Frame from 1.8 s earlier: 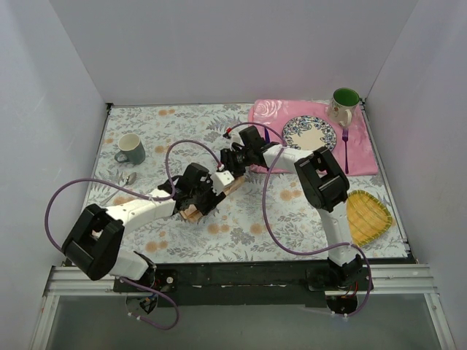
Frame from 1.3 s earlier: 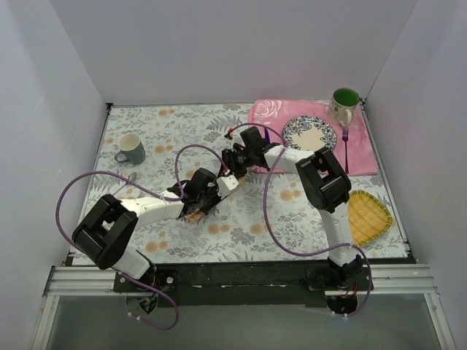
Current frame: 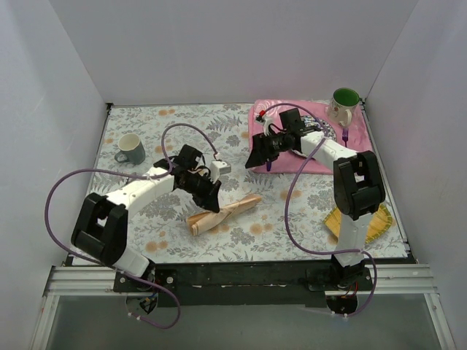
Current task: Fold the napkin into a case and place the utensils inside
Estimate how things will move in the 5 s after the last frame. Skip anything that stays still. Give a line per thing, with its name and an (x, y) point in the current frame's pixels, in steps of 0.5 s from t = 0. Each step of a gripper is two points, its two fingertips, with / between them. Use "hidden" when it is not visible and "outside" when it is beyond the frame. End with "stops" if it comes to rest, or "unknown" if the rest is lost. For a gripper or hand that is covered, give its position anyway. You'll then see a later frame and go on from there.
peach cloth napkin: (223, 214) (217, 203) (215, 198) (215, 198) (215, 198) (215, 199) (217, 200) (217, 202) (214, 198) stops
robot's left gripper: (219, 210)/(219, 211) (210, 199)/(211, 199) (198, 185)/(204, 186) (171, 143)/(188, 155) (201, 218)/(206, 240) (203, 225)/(210, 246) (195, 211)/(205, 232) (196, 191)/(207, 209) (177, 162)/(195, 176) (140, 172)/(155, 172) (122, 200)/(130, 203)
robot's right gripper: (246, 166)/(254, 162) (246, 167)/(254, 164) (247, 168)/(254, 164) (245, 146)/(252, 136) (219, 166)/(225, 156) (218, 174)/(225, 166) (225, 192)/(231, 186) (223, 216)/(229, 211) (224, 211)/(231, 205) (232, 206)/(233, 204) (231, 200)/(234, 189)

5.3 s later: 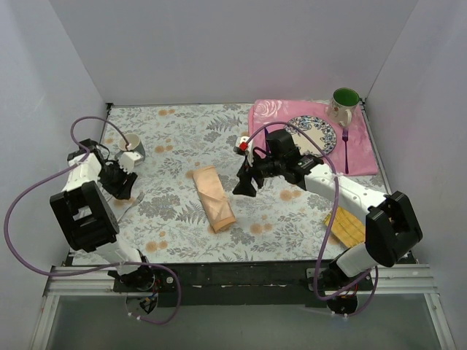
silver fork: (129, 208) (129, 208) (128, 208) (157, 174) (196, 158) (210, 172) (207, 180) stops
robot's left gripper: (123, 191)/(130, 197) (131, 198)/(138, 204) (129, 206)/(137, 210) (152, 194)/(154, 194) (202, 141)/(204, 140) (206, 167)/(208, 166) (203, 177)/(204, 176) (202, 169)/(204, 169) (202, 177)/(203, 176) (204, 171)/(206, 171) (201, 174)/(203, 173)
robot's right gripper: (233, 192)/(237, 176) (235, 193)/(239, 177) (236, 194)/(241, 179) (238, 194)/(242, 179) (245, 204)/(251, 190) stops

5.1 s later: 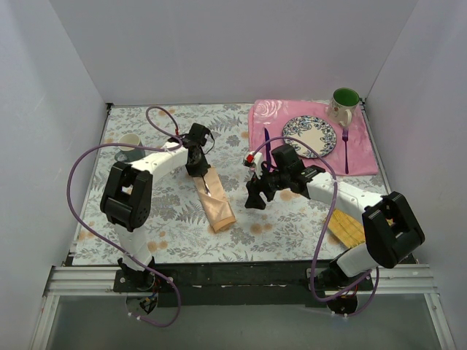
silver fork: (204, 181) (207, 188) (208, 192) stops
silver spoon: hidden hidden hidden hidden hidden hidden (119, 189) (129, 194) (141, 200) stops
robot's left gripper: (201, 175)/(202, 174) (204, 184)/(205, 183) (206, 189)/(207, 189) (203, 187)/(212, 184) (138, 142)/(157, 146) (98, 183)/(106, 188) (116, 183)/(122, 188) (120, 185)/(124, 190) (142, 196)/(142, 197) (154, 188)/(156, 190) (147, 195)/(150, 202)

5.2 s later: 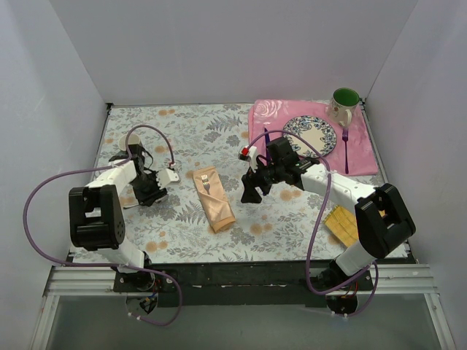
silver spoon: (142, 202) (143, 203) (165, 156) (207, 158) (215, 177) (213, 183) (213, 188) (214, 192) stops
robot's left gripper: (148, 197)/(151, 205) (151, 201)/(152, 203) (168, 150)/(169, 150) (199, 146)/(200, 145) (208, 169)/(210, 168) (208, 174)/(210, 173) (210, 184)/(211, 184) (211, 190)/(213, 189) (213, 193)/(214, 193) (211, 188)/(219, 186) (191, 135)/(218, 130)
robot's right gripper: (241, 200)/(247, 188) (242, 200)/(248, 187) (242, 200)/(248, 187) (249, 192)/(259, 177) (253, 195)/(264, 180) (253, 195)/(264, 180) (254, 195)/(265, 181) (253, 196)/(264, 181) (253, 196)/(264, 181) (253, 196)/(264, 181) (252, 183)/(264, 168)

